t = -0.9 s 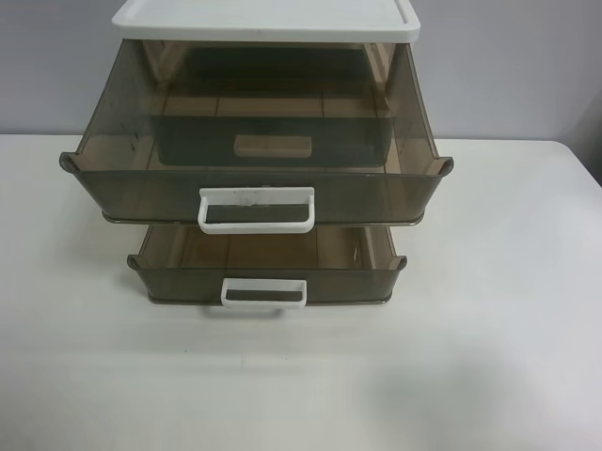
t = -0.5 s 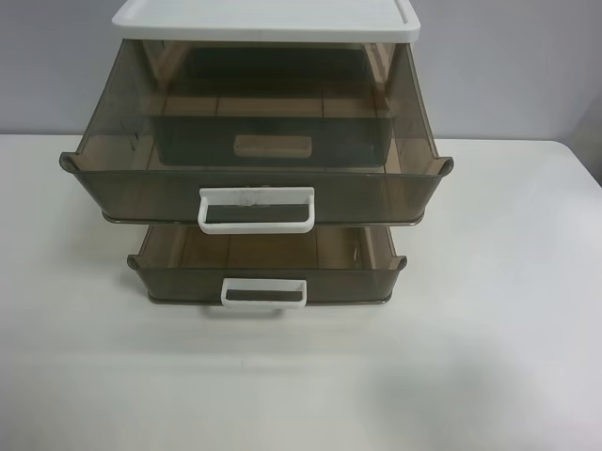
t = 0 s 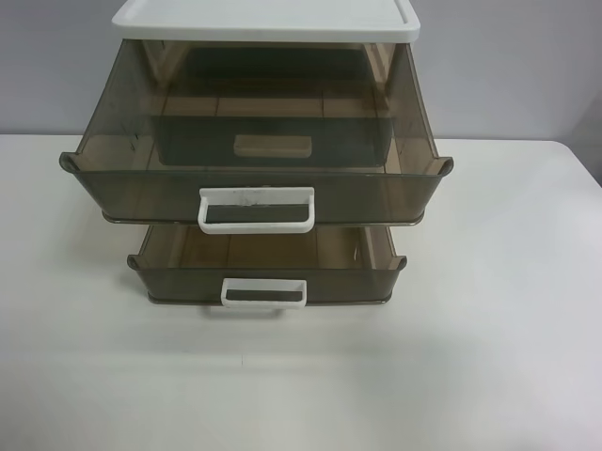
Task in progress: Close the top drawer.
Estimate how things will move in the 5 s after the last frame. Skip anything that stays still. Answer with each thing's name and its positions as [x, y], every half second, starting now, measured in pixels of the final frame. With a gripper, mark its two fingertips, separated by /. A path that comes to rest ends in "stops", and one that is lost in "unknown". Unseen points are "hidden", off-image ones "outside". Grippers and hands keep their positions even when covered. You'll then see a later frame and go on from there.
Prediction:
smoky translucent drawer with white handle: [257, 133] [257, 133] [257, 133] hidden [257, 133] [262, 115] [268, 89] [268, 81] [267, 74] stops
black robot gripper: outside [495, 189]/[508, 213] [235, 343]/[264, 356] [156, 430]/[187, 433] [166, 417]/[189, 421] [185, 323]/[203, 330] [205, 217]/[220, 224] [193, 187]/[207, 195] [190, 155]/[204, 164] [289, 80]/[307, 94] [527, 240]/[543, 262]

